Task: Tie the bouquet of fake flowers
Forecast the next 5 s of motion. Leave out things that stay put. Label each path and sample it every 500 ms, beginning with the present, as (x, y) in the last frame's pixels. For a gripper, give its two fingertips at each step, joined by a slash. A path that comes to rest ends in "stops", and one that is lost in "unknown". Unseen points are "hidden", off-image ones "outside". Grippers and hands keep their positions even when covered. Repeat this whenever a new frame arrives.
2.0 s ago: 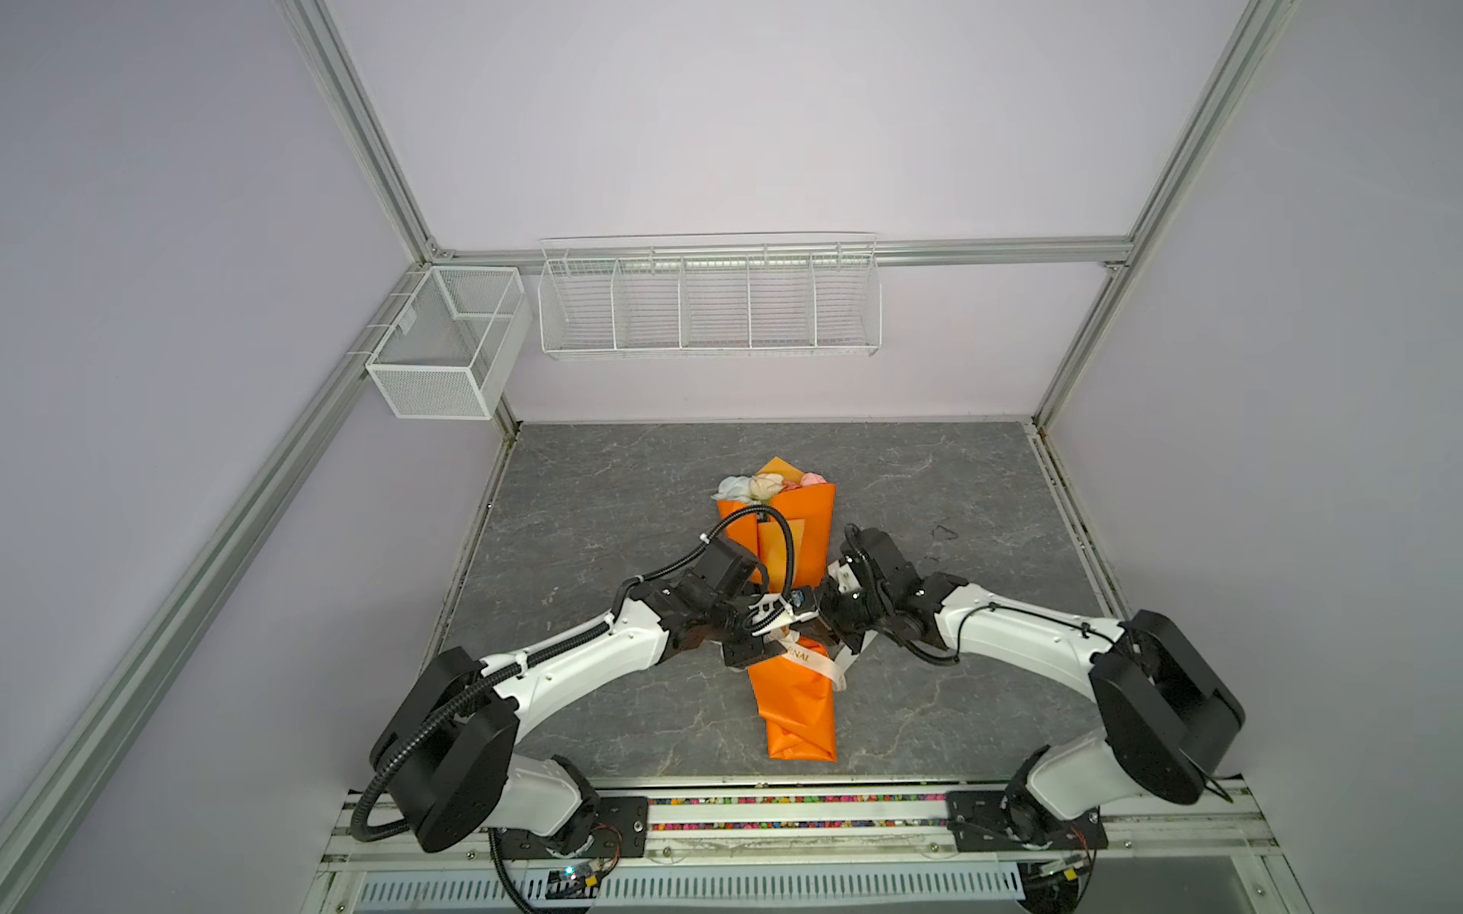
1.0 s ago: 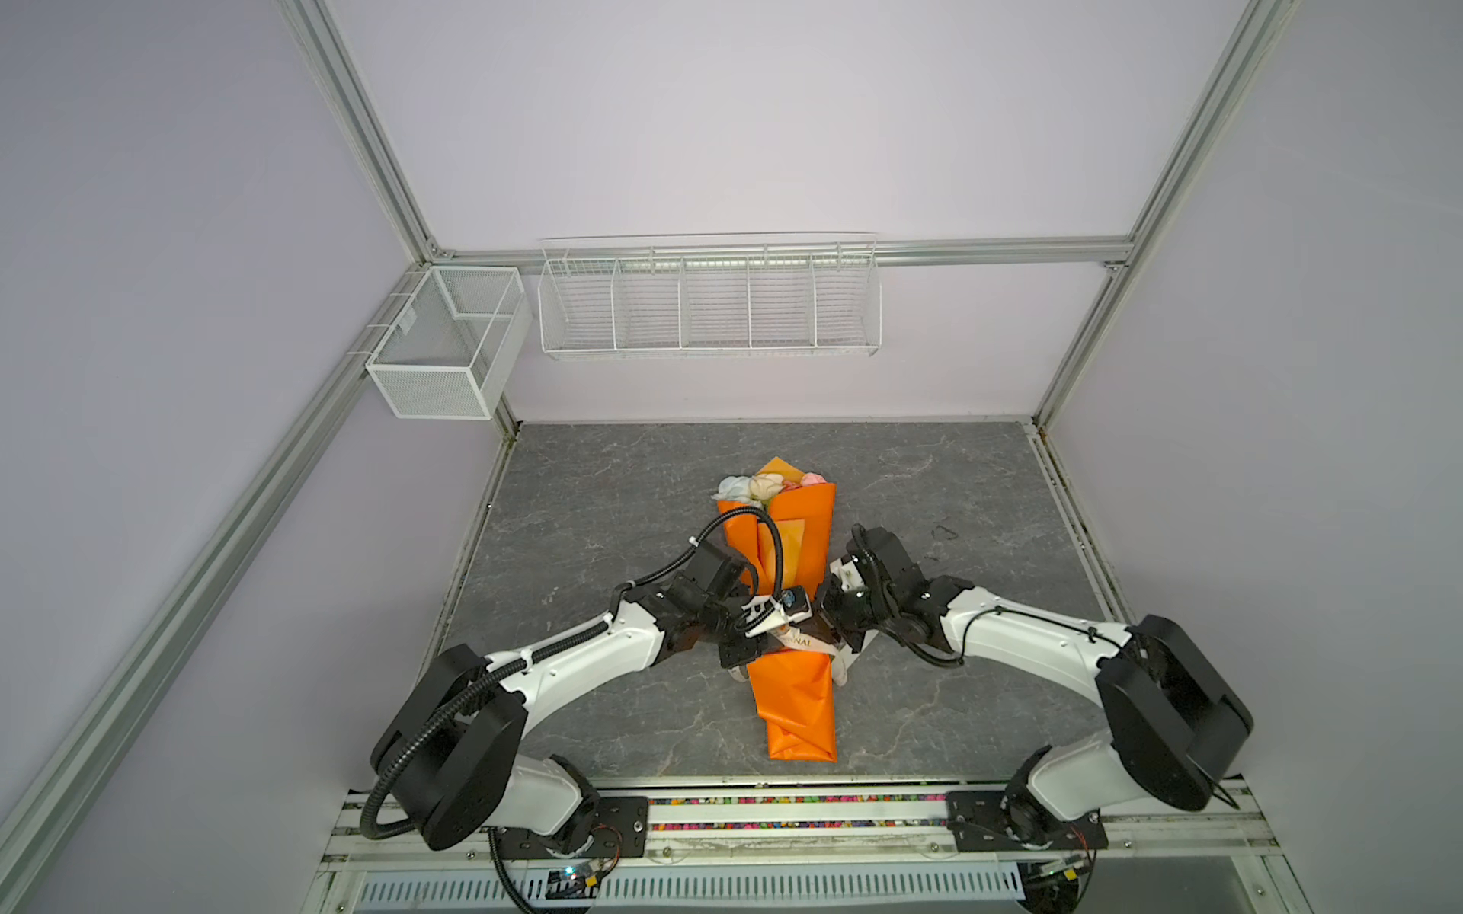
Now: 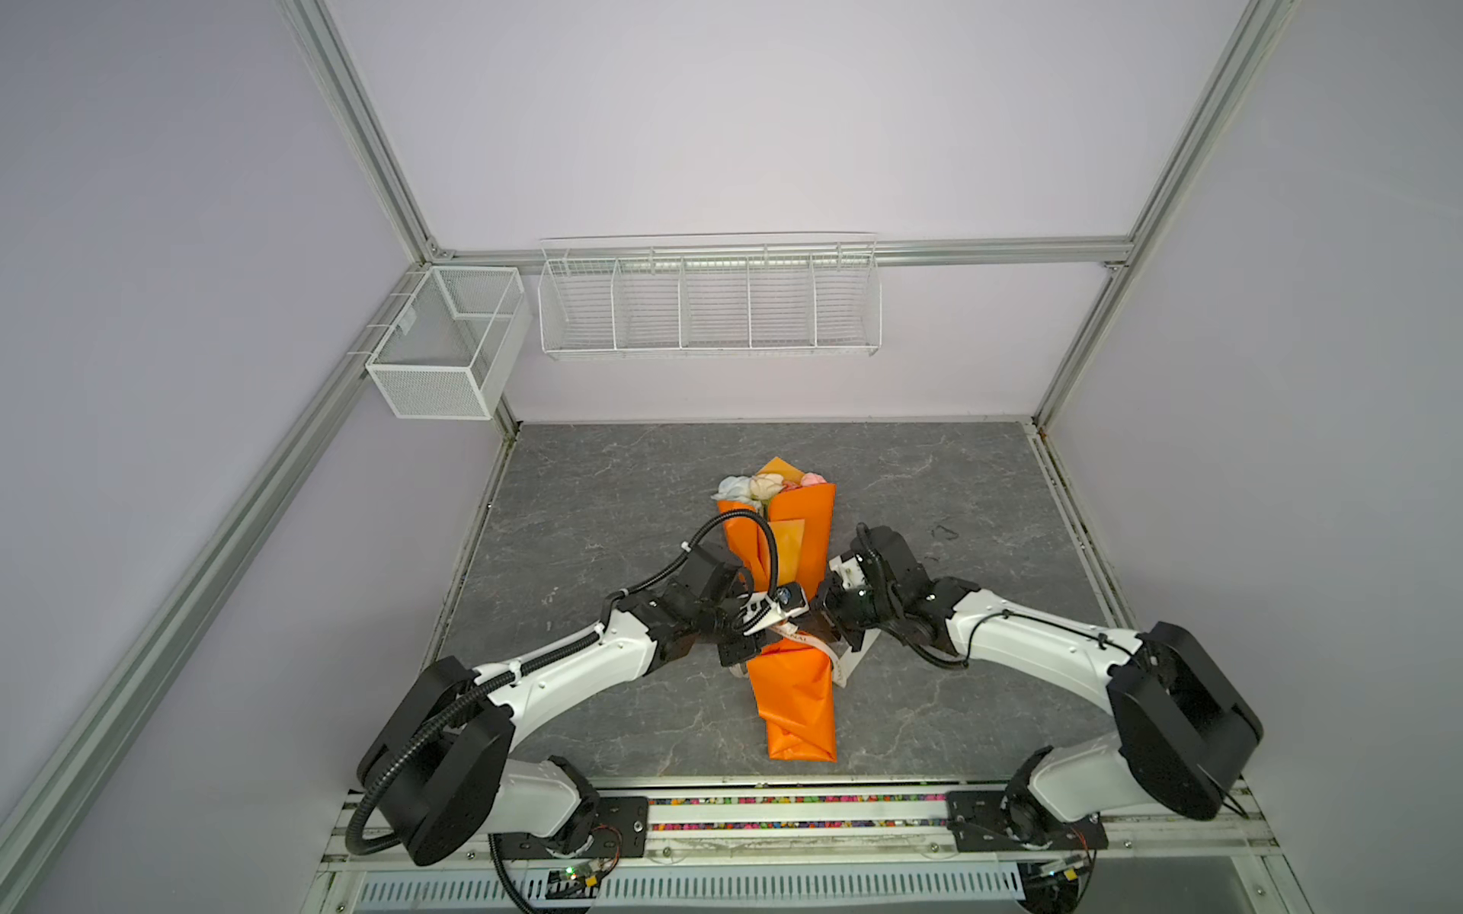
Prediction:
cream ribbon: (795, 642) (795, 640) (793, 640) (791, 640) (784, 642) (764, 649) stops
robot's left gripper: (774, 617)/(779, 638) (777, 611)/(778, 612) (773, 609)/(773, 610) (766, 607)/(773, 619) (759, 615)/(775, 646) (763, 584)/(779, 599) (779, 616)/(792, 643) (784, 635)/(792, 651) (785, 634)/(785, 635) (780, 623)/(780, 624) (779, 623)/(780, 624)
robot's right gripper: (789, 620)/(789, 621) (789, 620)/(790, 621) (790, 617)/(790, 618) (792, 626)/(793, 628) (796, 640)/(797, 641) (797, 640)/(798, 641) (791, 630)/(792, 630) (789, 627)/(790, 628) (802, 621)/(825, 630) (828, 664)/(849, 648) (819, 677)/(832, 660)

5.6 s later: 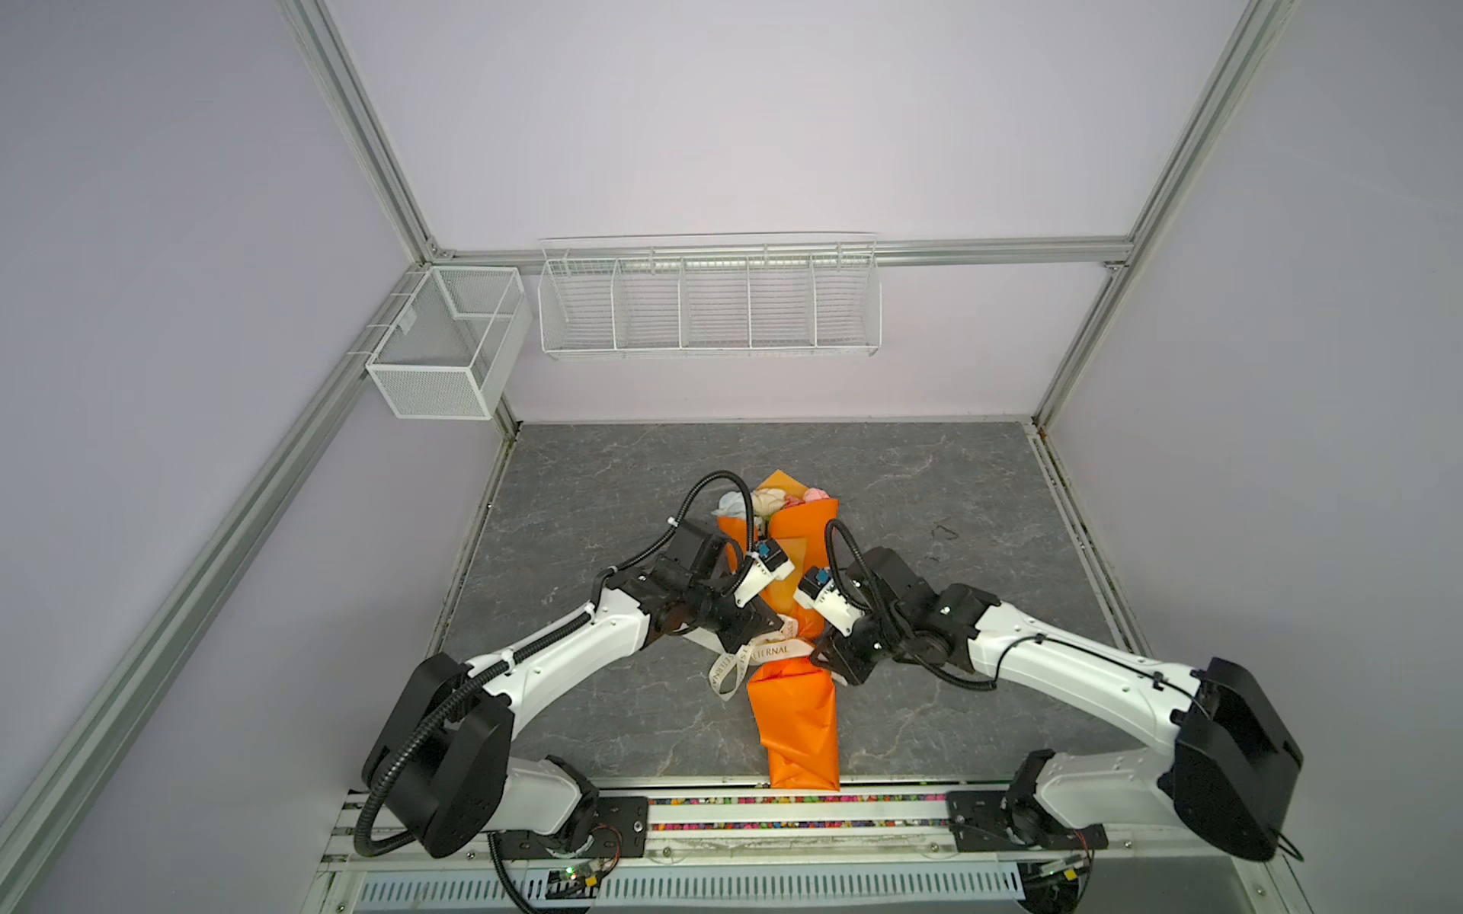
orange-wrapped flower bouquet: (789, 624) (784, 624) (777, 626) (779, 596) stops
robot's left gripper: (779, 624)/(780, 624) (776, 620)/(777, 621) (776, 620)/(777, 620) (781, 606)/(782, 607) (783, 620)/(783, 620) (789, 624)/(789, 624) (792, 627)/(793, 627) (792, 629)/(793, 630) (783, 625)/(794, 636) (769, 595)/(782, 608) (775, 603)/(786, 624)
robot's right gripper: (811, 661)/(815, 656) (789, 651)/(792, 649) (768, 635)/(771, 635) (771, 603)/(773, 603) (774, 603)/(777, 603) (800, 612)/(820, 615) (805, 604)/(821, 616) (784, 610)/(798, 626) (793, 627)/(794, 627) (802, 640)/(803, 641) (800, 636)/(802, 637)

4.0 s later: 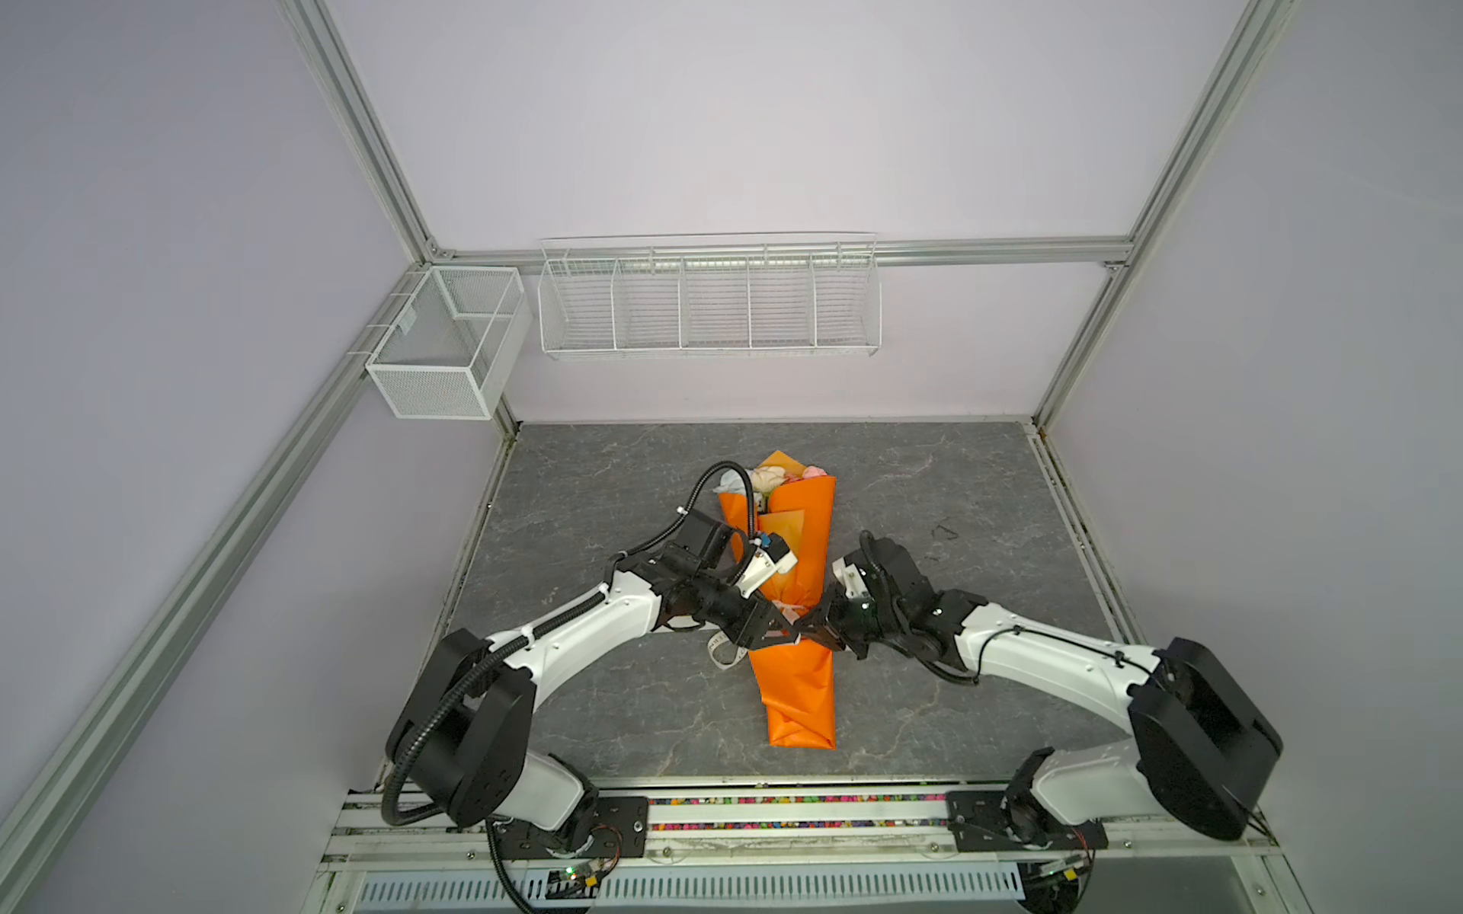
orange-wrapped flower bouquet: (789, 594) (789, 594) (789, 594) (789, 594) (789, 594) (789, 594) (789, 594) (789, 594) (793, 593) (813, 585) (832, 575)
cream ribbon: (752, 633) (750, 633) (747, 633) (745, 633) (745, 633) (749, 630) (759, 623) (758, 623) (762, 621) (774, 614) (787, 606)
robot's left gripper: (783, 625)/(794, 636) (769, 595)/(782, 608) (775, 603)/(786, 624) (778, 612)/(786, 633) (780, 617)/(785, 628) (789, 603)/(789, 604) (783, 593)/(783, 593) (781, 586)/(782, 587) (782, 589)/(782, 589) (811, 578)/(811, 578) (806, 576)/(807, 576)
robot's right gripper: (793, 627)/(794, 627) (802, 640)/(803, 641) (800, 636)/(802, 637) (800, 634)/(801, 635) (801, 633)/(802, 634) (807, 633)/(808, 633) (799, 579)/(811, 586) (775, 623)/(782, 623) (736, 671)/(742, 668) (783, 667)/(787, 664) (798, 655)/(808, 651)

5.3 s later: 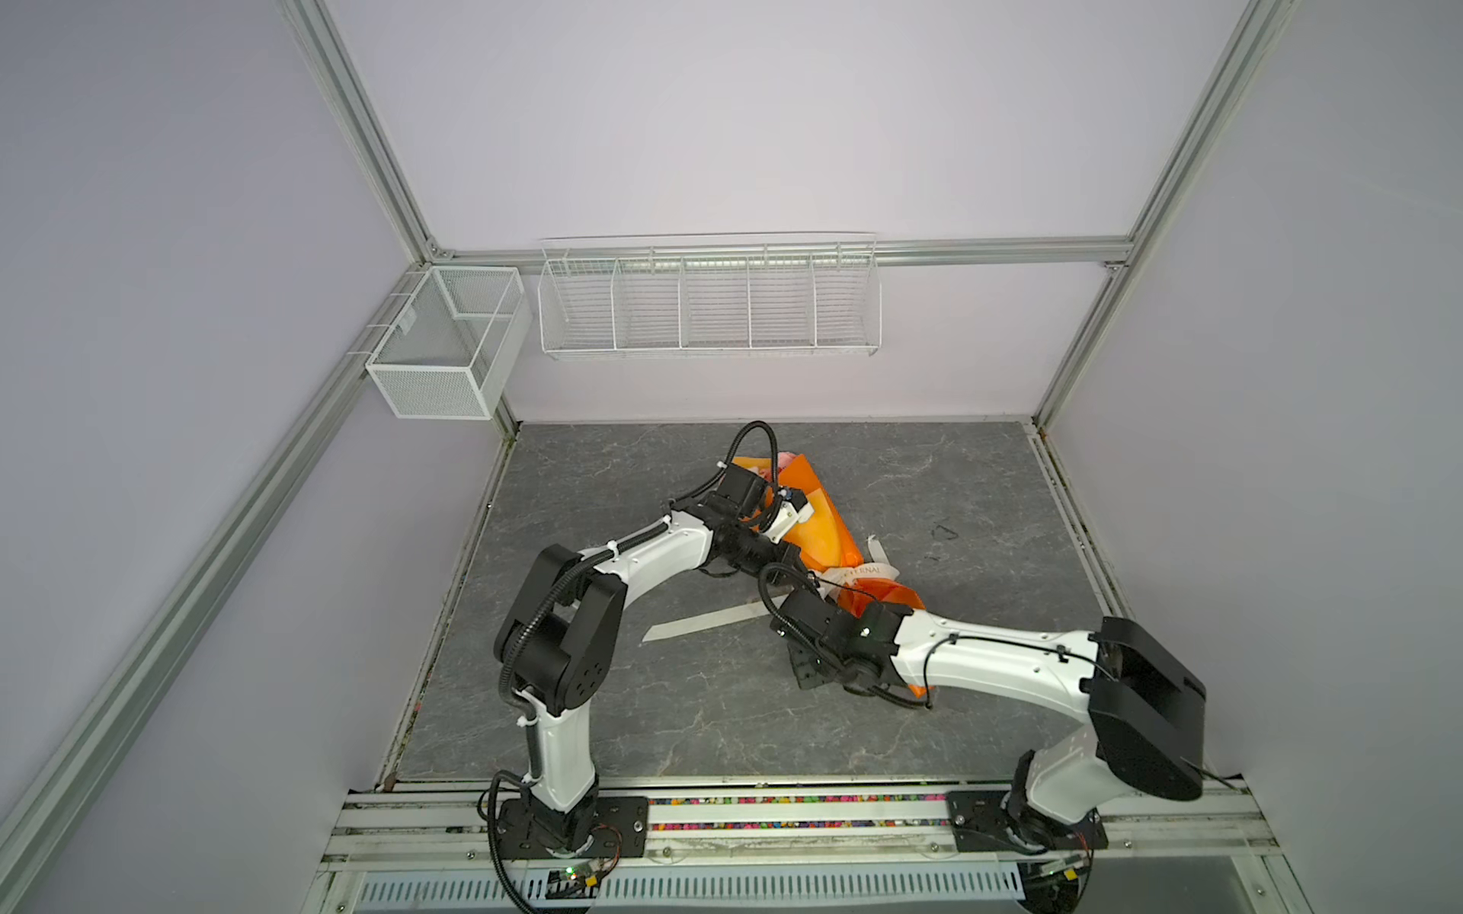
cream ribbon: (795, 601) (795, 599) (798, 601) (820, 600) (834, 592) stops
robot's left gripper: (808, 578)/(808, 578) (807, 577)/(808, 578) (809, 572)/(810, 572) (800, 563)/(801, 564) (781, 564)/(782, 564) (784, 573)/(785, 574) (769, 568)/(790, 578) (803, 577)/(817, 593) (812, 590)/(826, 606) stops
robot's right gripper: (804, 657)/(818, 653) (796, 664)/(811, 657) (822, 627)/(823, 627) (887, 591)/(888, 591) (923, 589)/(924, 590) stops

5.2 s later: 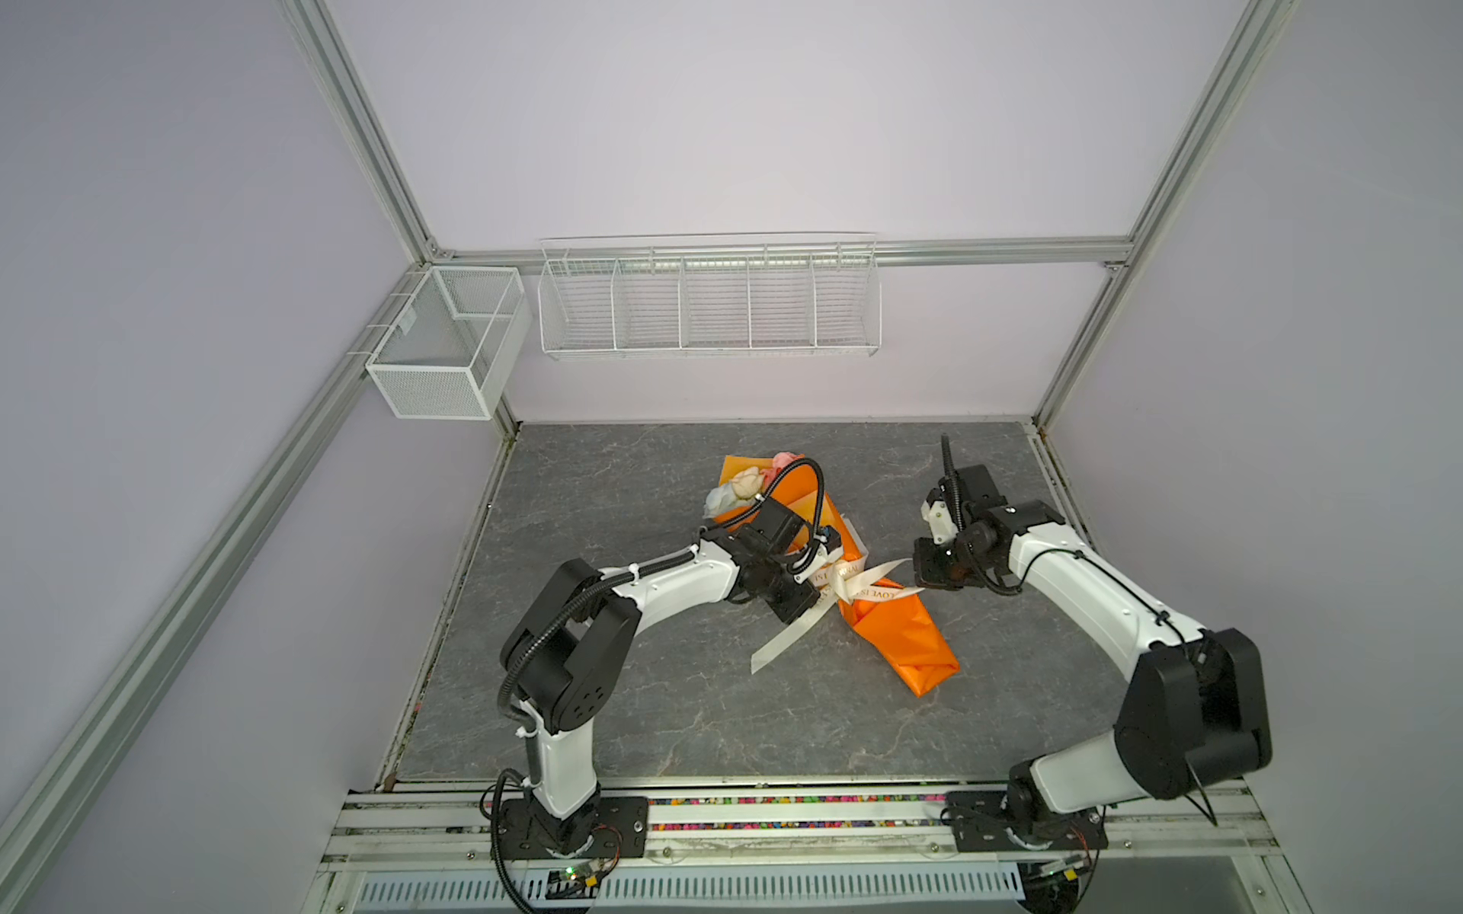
robot's left gripper: (813, 603)/(813, 603) (798, 589)/(799, 590) (781, 581)/(782, 582) (771, 580)/(772, 581) (763, 580)/(764, 581) (753, 587)/(754, 587) (749, 588)/(749, 589) (737, 600)/(738, 601) (726, 602)/(727, 603) (713, 602)/(714, 602) (709, 602)/(710, 603)
robot's right gripper: (919, 578)/(921, 578) (925, 560)/(926, 560) (930, 545)/(931, 545) (944, 542)/(946, 542) (947, 537)/(948, 537) (942, 528)/(943, 528) (935, 526)/(936, 526) stops

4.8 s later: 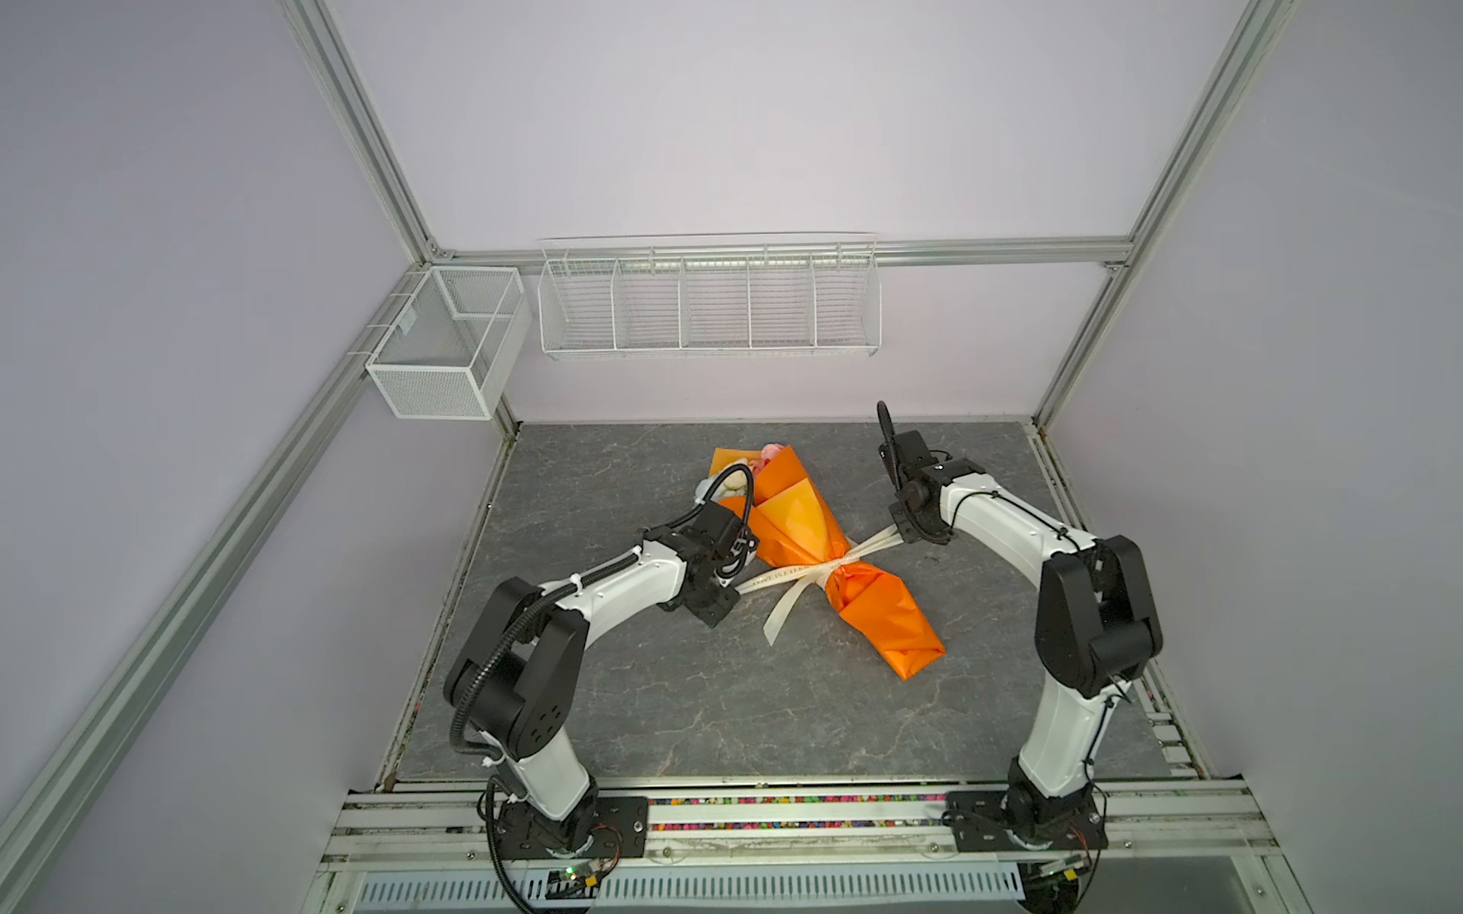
orange-wrapped flower bouquet: (821, 555) (821, 553) (821, 553) (821, 553) (800, 559) (775, 567) (777, 564) stops
cream ribbon: (816, 574) (816, 571) (812, 574) (808, 577) (792, 582) (773, 587) (775, 585) (784, 578) (770, 576) stops
robot's left gripper: (712, 603)/(712, 604) (706, 602)/(707, 602) (698, 565)/(724, 582) (705, 551)/(740, 561) (726, 559)/(759, 560) (739, 596)/(768, 591) (760, 610)/(774, 605) (752, 586)/(774, 582) (628, 543)/(680, 532) (553, 571)/(610, 557) (566, 540)/(622, 536)
robot's right gripper: (930, 519)/(932, 519) (933, 521)/(934, 521) (914, 523)/(939, 518) (889, 569)/(916, 573) (822, 638)/(841, 643) (795, 617)/(820, 623) (786, 620)/(804, 627) (839, 563)/(868, 572) (991, 519)/(1050, 528) (965, 534)/(1020, 534) (946, 564)/(994, 562)

